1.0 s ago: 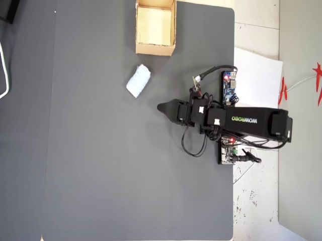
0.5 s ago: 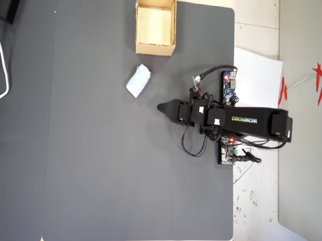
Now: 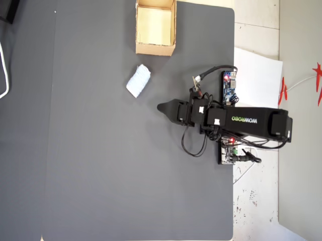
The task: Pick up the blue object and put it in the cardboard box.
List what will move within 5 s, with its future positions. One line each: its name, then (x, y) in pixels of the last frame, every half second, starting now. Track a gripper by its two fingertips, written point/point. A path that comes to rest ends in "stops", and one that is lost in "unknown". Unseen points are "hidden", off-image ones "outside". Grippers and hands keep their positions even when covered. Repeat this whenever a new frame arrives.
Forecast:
light blue yarn spool: (138, 81) (138, 81) (138, 81) (138, 81) (138, 81) (138, 81) (138, 81) (138, 81) (138, 80) (142, 74) (150, 49)
black robot gripper: (157, 107)/(160, 108) (157, 107)/(160, 108) (157, 107)/(160, 108) (157, 107)/(160, 108) (156, 106)/(161, 110) (150, 99)/(158, 109) (141, 88)/(151, 103) (134, 78)/(144, 92) (131, 73)/(140, 85) (135, 70)/(142, 79) (145, 43)/(150, 57)

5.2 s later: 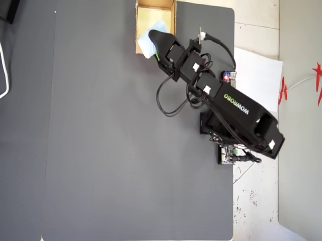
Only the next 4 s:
light blue yarn spool: (153, 39) (159, 24) (159, 33) stops
black robot gripper: (149, 33)/(153, 48) (155, 14)/(157, 33) (156, 16)/(157, 37) (151, 55)/(155, 69) (151, 96)/(156, 103) (155, 106)/(158, 107) stops

